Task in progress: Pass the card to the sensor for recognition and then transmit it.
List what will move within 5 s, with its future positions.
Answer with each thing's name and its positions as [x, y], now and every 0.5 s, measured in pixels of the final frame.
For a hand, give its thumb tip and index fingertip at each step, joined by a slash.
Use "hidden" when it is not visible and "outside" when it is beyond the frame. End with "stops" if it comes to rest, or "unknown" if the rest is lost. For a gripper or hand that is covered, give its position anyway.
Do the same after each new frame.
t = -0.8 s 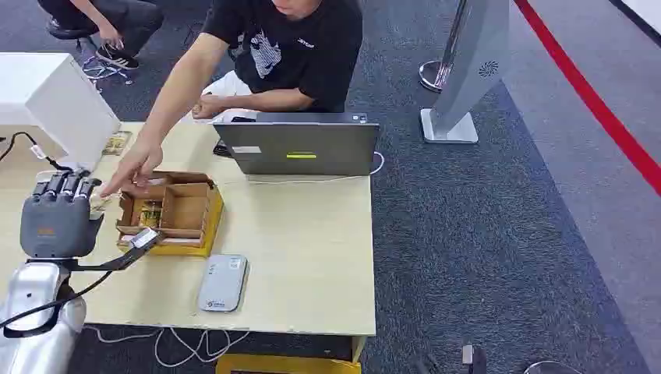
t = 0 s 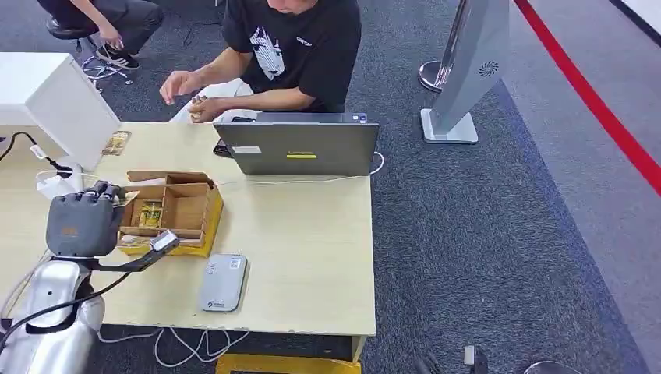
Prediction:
yellow printed card: [124, 198] [212, 243] [225, 272] [227, 278] [206, 247] [184, 216] [162, 185] [163, 166] [163, 148] [167, 139] [172, 146]
left robot hand: [120, 205]/[121, 192] [212, 249]/[218, 233] [224, 277]/[231, 264] [224, 284]/[232, 270] [202, 254]/[208, 240] [180, 224]/[183, 210] [158, 193]/[158, 180] [161, 202]/[159, 173] [164, 211]/[160, 165] [170, 231]/[166, 174] [162, 268]/[163, 214]
human hand on the left: [176, 95]/[169, 103] [197, 103]/[191, 112] [165, 143]/[157, 149] [166, 147]/[154, 155] [170, 157]/[156, 162] [173, 168]/[158, 168] [177, 179]/[160, 175] [171, 158]/[160, 157] [166, 137]/[159, 140] [164, 129]/[152, 133] [167, 138]/[157, 144]
human hand on the right: [196, 98]/[189, 108] [199, 99]/[192, 108] outside outside outside outside [320, 14]/[327, 9] [302, 11]/[305, 7] [283, 8]/[282, 5] [270, 5]/[269, 2] [270, 5]/[273, 0]

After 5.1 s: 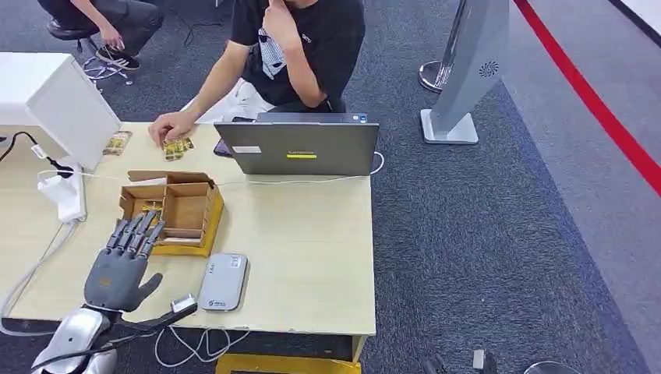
left robot hand: [159, 276]/[162, 222] [157, 282]/[162, 230] [157, 266]/[161, 214] [157, 259]/[160, 207] [157, 258]/[160, 207] [150, 260]/[151, 209] [142, 258]/[142, 216] [138, 253]/[140, 228] [114, 209]/[115, 196] [91, 159]/[90, 151] [93, 158]/[92, 145]
human hand on the left: [167, 139]/[159, 146] [168, 141]/[161, 148] [168, 141]/[161, 148] [168, 141]/[161, 148] [168, 141]/[157, 147] [169, 156]/[133, 162] [169, 169]/[116, 178] [168, 168]/[117, 178] [157, 159]/[106, 164] [139, 150]/[91, 148] [143, 147]/[96, 145]
human hand on the right: [270, 5]/[274, 0] [268, 4]/[274, 0] [268, 4]/[274, 0] [268, 4]/[274, 0] [268, 4]/[274, 0] [269, 5]/[275, 0] [269, 5]/[275, 0] [270, 5]/[276, 0] [265, 6]/[265, 7] [261, 7]/[257, 13] [272, 5]/[274, 4]

